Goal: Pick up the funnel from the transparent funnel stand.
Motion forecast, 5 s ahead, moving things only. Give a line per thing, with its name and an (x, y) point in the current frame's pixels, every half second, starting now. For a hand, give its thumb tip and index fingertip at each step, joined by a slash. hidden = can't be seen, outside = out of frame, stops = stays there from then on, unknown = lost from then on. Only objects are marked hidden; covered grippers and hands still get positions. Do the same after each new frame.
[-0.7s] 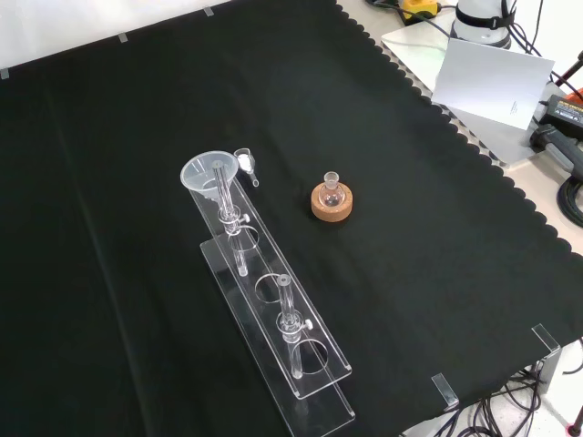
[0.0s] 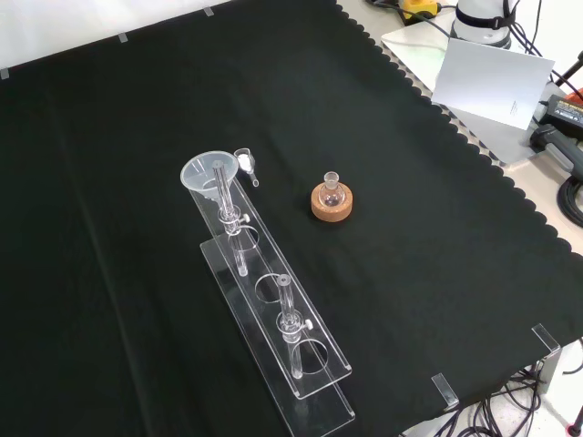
white five-fingered robot hand: outside outside outside outside (316, 37)/(211, 20) (306, 80)/(191, 68) (292, 125)/(180, 118) (262, 161)/(155, 151) (250, 175)/(147, 165) (256, 181)/(156, 175) (259, 188)/(162, 183)

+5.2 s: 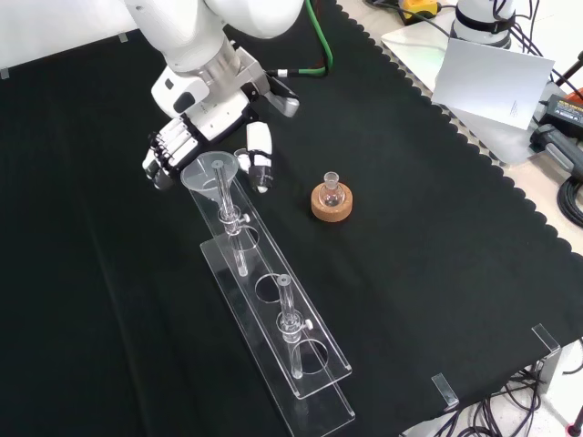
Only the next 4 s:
white five-fingered robot hand: (261, 190)/(164, 187) (258, 196)/(163, 190) (247, 198)/(149, 187) (240, 198)/(148, 188) (237, 198)/(156, 191) (233, 193)/(159, 188) (232, 191)/(165, 186) (232, 189)/(167, 182) (232, 188)/(167, 178)

